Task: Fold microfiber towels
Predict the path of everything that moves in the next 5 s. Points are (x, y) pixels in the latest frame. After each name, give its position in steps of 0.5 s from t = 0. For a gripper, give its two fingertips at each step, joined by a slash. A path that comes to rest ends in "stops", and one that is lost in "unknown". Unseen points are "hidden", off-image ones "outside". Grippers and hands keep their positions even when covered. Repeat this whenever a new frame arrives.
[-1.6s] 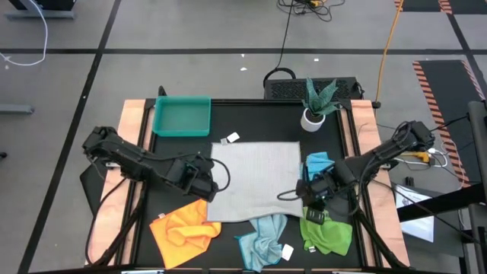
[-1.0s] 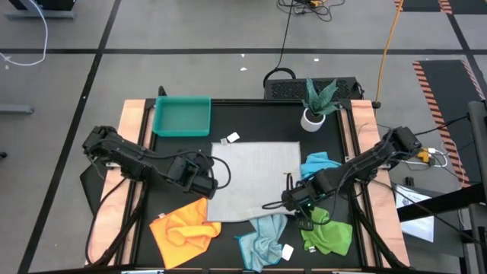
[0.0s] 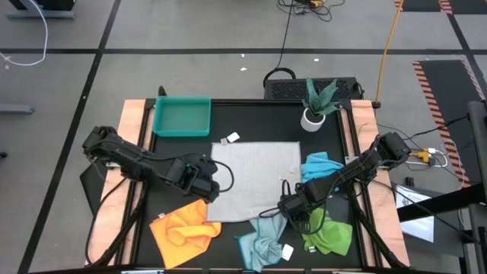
robot's left gripper: (207, 175)/(209, 178) (203, 203)/(205, 207) (201, 223)/(203, 225) (202, 219)/(205, 221) (202, 222)/(205, 223) (207, 220)/(209, 221) (205, 223)/(207, 225) (205, 218)/(211, 223) (205, 217)/(213, 223) (207, 216)/(213, 221) (210, 219)/(210, 219)

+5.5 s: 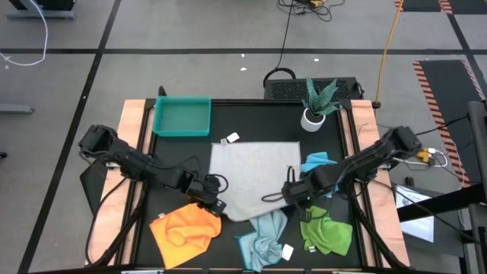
white microfiber towel: (255, 179) (254, 167) (254, 162) (254, 160) (254, 159) (254, 159) (254, 159) (252, 161) (248, 165) stops
robot's left gripper: (216, 208)/(216, 208) (208, 170)/(208, 170) (208, 152)/(208, 152) (212, 152)/(212, 152) (210, 147)/(211, 147) (209, 141)/(213, 143) (221, 151)/(225, 154) (221, 172)/(221, 172) (212, 179)/(212, 179) (215, 166)/(215, 166) (212, 188)/(212, 188)
robot's right gripper: (299, 203)/(299, 203) (295, 176)/(295, 176) (296, 154)/(296, 154) (299, 145)/(299, 145) (300, 144)/(300, 143) (300, 143)/(302, 138) (285, 155)/(287, 151) (277, 159)/(277, 159) (277, 160)/(277, 160) (280, 174)/(280, 174) (280, 175)/(280, 175)

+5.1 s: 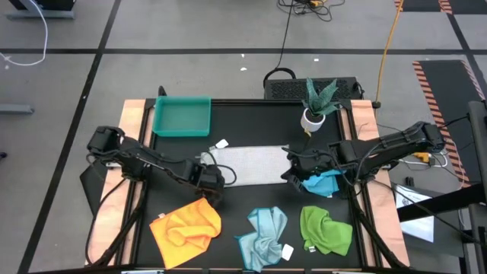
robot's left gripper: (212, 191)/(212, 191) (195, 168)/(196, 169) (193, 159)/(197, 164) (192, 156)/(195, 164) (194, 153)/(196, 161) (197, 151)/(199, 159) (196, 155)/(197, 163) (197, 161)/(197, 161) (194, 154)/(194, 154) (193, 148)/(193, 148) (191, 146)/(193, 152)

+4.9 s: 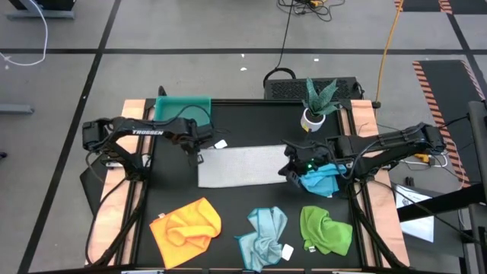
robot's left gripper: (192, 146)/(193, 150) (212, 150)/(217, 156) (206, 159)/(212, 164) (199, 161)/(205, 166) (201, 160)/(207, 165) (201, 161)/(207, 166) (202, 170)/(209, 174) (204, 175)/(210, 179) (209, 176)/(215, 180) (199, 167)/(206, 171) (188, 162)/(195, 165)
robot's right gripper: (279, 173)/(279, 173) (286, 183)/(290, 181) (286, 189)/(290, 189) (293, 188)/(297, 188) (291, 178)/(295, 177) (284, 178)/(288, 178) (286, 175)/(286, 175) (292, 166)/(292, 166) (293, 168)/(293, 168) (286, 164)/(286, 164) (258, 163)/(258, 163)

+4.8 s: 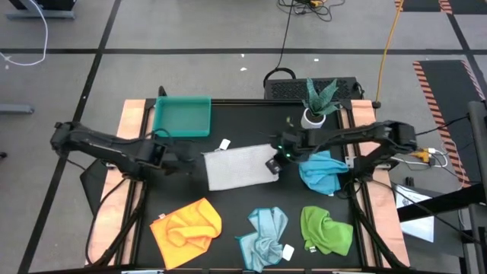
white microfiber towel: (241, 167) (233, 168) (227, 170) (224, 172) (222, 174) (222, 174) (222, 174) (222, 174) (222, 172) (222, 171) (221, 168)
robot's left gripper: (190, 163)/(197, 167) (186, 162)/(193, 165) (184, 162)/(191, 165) (184, 162)/(191, 165) (183, 162)/(190, 165) (191, 165)/(197, 168) (193, 158)/(202, 162) (193, 162)/(202, 166) (197, 163)/(204, 166) (203, 160)/(204, 160) (205, 151)/(206, 151)
robot's right gripper: (273, 164)/(273, 164) (239, 168)/(239, 168) (217, 178)/(217, 178) (209, 177)/(210, 173) (228, 179)/(230, 174) (234, 171)/(235, 166) (255, 149)/(256, 142) (268, 146)/(269, 140) stops

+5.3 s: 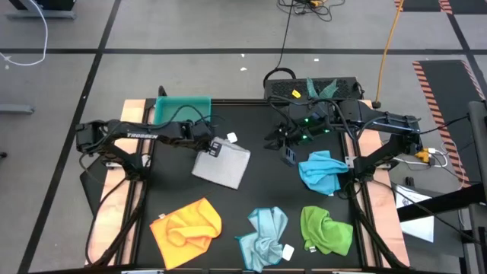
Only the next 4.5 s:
white microfiber towel: (221, 164) (223, 162) (223, 162) (223, 162) (223, 162) (224, 161) (234, 151) (250, 133) (253, 131) (255, 131)
robot's left gripper: (210, 145)/(210, 145) (215, 137)/(220, 140) (213, 151)/(218, 154) (210, 160)/(215, 164) (210, 154)/(215, 157) (207, 149)/(212, 152) stops
robot's right gripper: (266, 147)/(267, 140) (266, 147)/(267, 140) (257, 158)/(259, 153) (240, 169)/(241, 167) (239, 163)/(239, 163) (243, 163)/(243, 163) (256, 149)/(256, 149) (270, 127)/(270, 127) (267, 142)/(267, 142) (274, 146)/(274, 146)

